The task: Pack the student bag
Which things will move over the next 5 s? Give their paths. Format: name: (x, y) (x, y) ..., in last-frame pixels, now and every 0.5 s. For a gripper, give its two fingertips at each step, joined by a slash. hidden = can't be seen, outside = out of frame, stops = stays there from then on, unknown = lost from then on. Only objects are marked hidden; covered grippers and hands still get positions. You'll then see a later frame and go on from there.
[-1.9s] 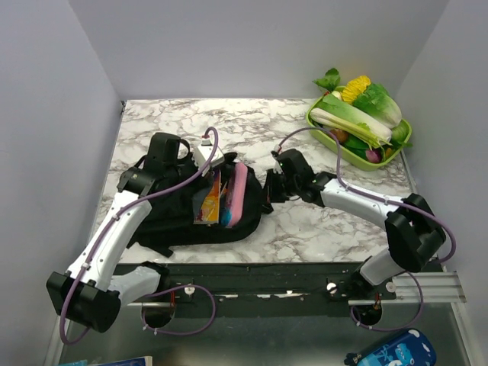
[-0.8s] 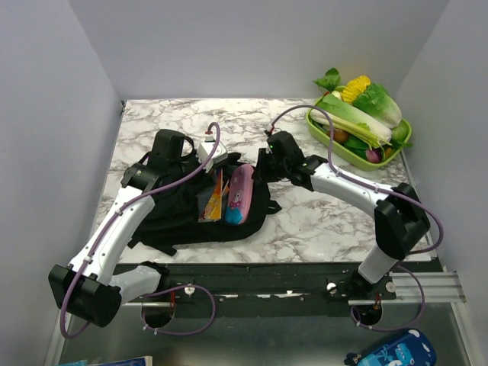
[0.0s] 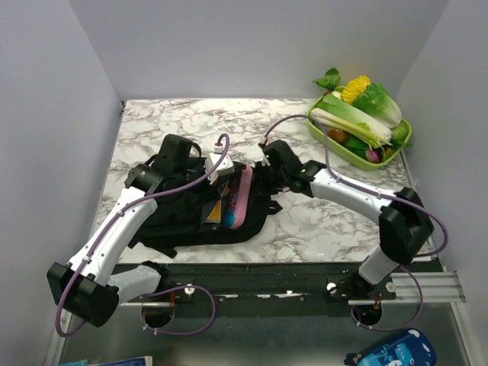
pink pencil case: (239, 197) hidden hidden hidden hidden hidden (238, 230) (238, 230) (237, 228) (233, 227) (229, 227)
robot's left gripper: (221, 195)/(221, 197) (208, 182)/(218, 207) (164, 204)/(180, 219) (178, 181)/(189, 196) (198, 182)/(201, 189) (252, 204)/(256, 228) (259, 206)/(267, 230) (259, 212)/(259, 212) (256, 187)/(256, 187) stops
robot's right gripper: (252, 192)/(256, 192) (259, 170)/(265, 170) (259, 187)/(259, 187) (266, 183)/(272, 182) (277, 185)/(277, 185) (275, 201)/(275, 201) (269, 198)/(269, 198) (268, 198)/(268, 198) (263, 198)/(263, 198) (267, 192)/(267, 192) (261, 212)/(261, 212)

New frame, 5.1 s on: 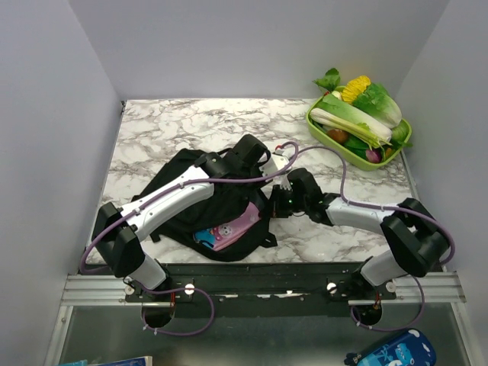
pink pencil case: (228, 227) (225, 234) stops
robot's left gripper: (254, 188)/(254, 188) (258, 208)/(259, 213) (238, 149)/(249, 173) (222, 149)/(234, 165) (216, 145)/(227, 156) (214, 146)/(225, 156) (215, 145)/(229, 161) (235, 160)/(241, 180) (249, 155)/(248, 173) (249, 166)/(245, 183) (247, 170)/(246, 175)
robot's right gripper: (259, 214)/(259, 214) (286, 164)/(289, 164) (267, 167)/(273, 167) (245, 174)/(257, 168) (236, 172)/(245, 167) (239, 171)/(243, 169) (244, 174)/(244, 174) (256, 165)/(256, 165) (256, 165)/(256, 165) (259, 165)/(259, 165) (261, 164)/(261, 164)

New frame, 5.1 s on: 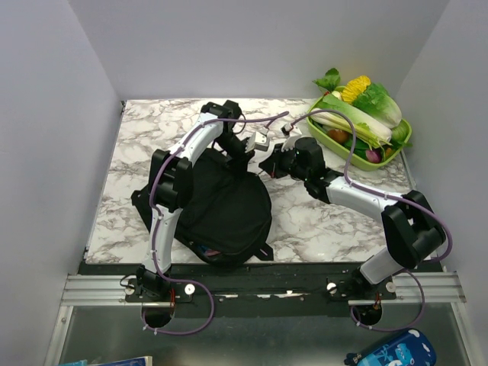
pink pencil case: (224, 236) (230, 232) (233, 228) hidden hidden hidden (240, 236) stops
robot's left gripper: (245, 174)/(245, 175) (240, 166)/(240, 166) (233, 163)/(233, 163) (218, 155)/(218, 155) (236, 165)/(236, 165) (244, 170)/(244, 171) (249, 162)/(255, 180) (254, 166)/(257, 184) (253, 171)/(254, 188) stops
robot's right gripper: (261, 164)/(261, 164) (263, 163)/(263, 163) (270, 159)/(270, 159) (287, 156)/(287, 156) (269, 158)/(279, 156) (270, 178)/(287, 174) (275, 175)/(292, 169) (280, 194)/(295, 183) (273, 198)/(284, 183) (267, 193)/(278, 177) (271, 185)/(275, 180)

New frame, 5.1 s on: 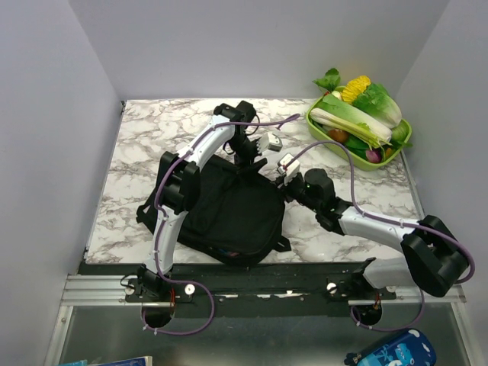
black backpack: (220, 210) (220, 210) (220, 210) (221, 208) (222, 206) (223, 204) (220, 203) (221, 204) (221, 204) (223, 202) (225, 201)
pink pencil case: (240, 236) (240, 236) (240, 236) (243, 233) (247, 230) (250, 226) (252, 221) (252, 222) (252, 222) (253, 219) (257, 215)
robot's left gripper: (251, 170)/(252, 184) (252, 171)/(253, 184) (257, 171)/(258, 182) (260, 175)/(260, 177) (258, 173)/(258, 173) (252, 168)/(252, 168) (242, 158)/(244, 161) (270, 150)/(272, 165) (272, 163)/(272, 177) (271, 169)/(271, 169) (271, 163)/(271, 163)
robot's right gripper: (272, 182)/(276, 179) (275, 179)/(275, 179) (267, 178)/(267, 178) (274, 174)/(274, 174) (283, 173)/(283, 173) (292, 181)/(292, 181) (282, 186)/(282, 186) (279, 179)/(279, 179) (283, 178)/(283, 178) (284, 177)/(284, 177) (290, 185)/(290, 185)

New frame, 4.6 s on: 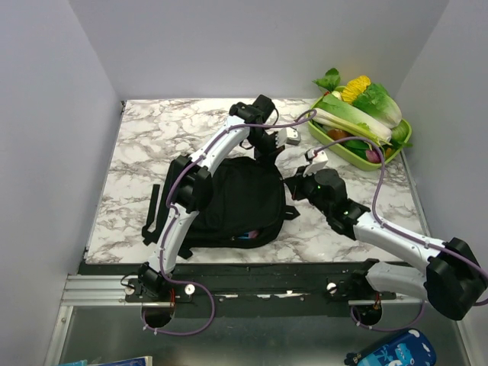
black backpack: (223, 202) (226, 201) (224, 198) (216, 197) stops
pink pencil case: (254, 219) (258, 213) (258, 207) hidden hidden hidden hidden (253, 179) hidden hidden hidden
robot's left gripper: (271, 168)/(271, 168) (271, 162)/(271, 162) (264, 155)/(264, 155) (237, 145)/(238, 147) (195, 140)/(207, 144) (251, 132)/(259, 145) (256, 145)/(261, 159) (261, 153)/(261, 153) (258, 147)/(258, 147) (262, 148)/(263, 150) (220, 123)/(230, 131)
robot's right gripper: (285, 179)/(285, 179) (291, 185)/(291, 185) (287, 191)/(287, 191) (281, 188)/(281, 188) (280, 162)/(280, 162) (275, 161)/(275, 161) (275, 163)/(275, 163) (274, 164)/(274, 164) (266, 184)/(266, 184) (264, 190)/(264, 190) (264, 165)/(282, 160)

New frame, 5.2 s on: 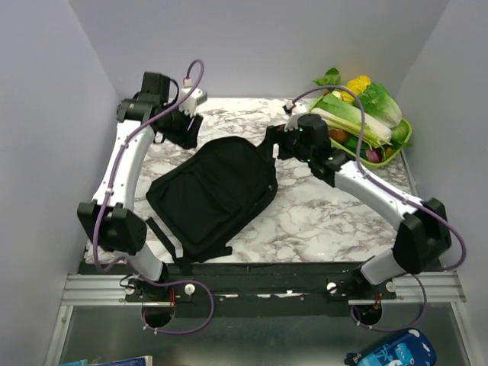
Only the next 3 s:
black backpack: (213, 195) (213, 195) (231, 199) (222, 191) (217, 187) stops
robot's left gripper: (184, 137)/(196, 146) (158, 206)/(169, 216) (162, 211)/(171, 219) (198, 160)/(207, 167) (212, 136)/(217, 140) (193, 150)/(211, 164) (169, 158)/(190, 169)
robot's right gripper: (257, 149)/(276, 144) (263, 173)/(275, 170) (286, 193)/(286, 193) (274, 206)/(274, 206) (258, 191)/(276, 192) (275, 178)/(295, 173) (287, 178)/(309, 173)

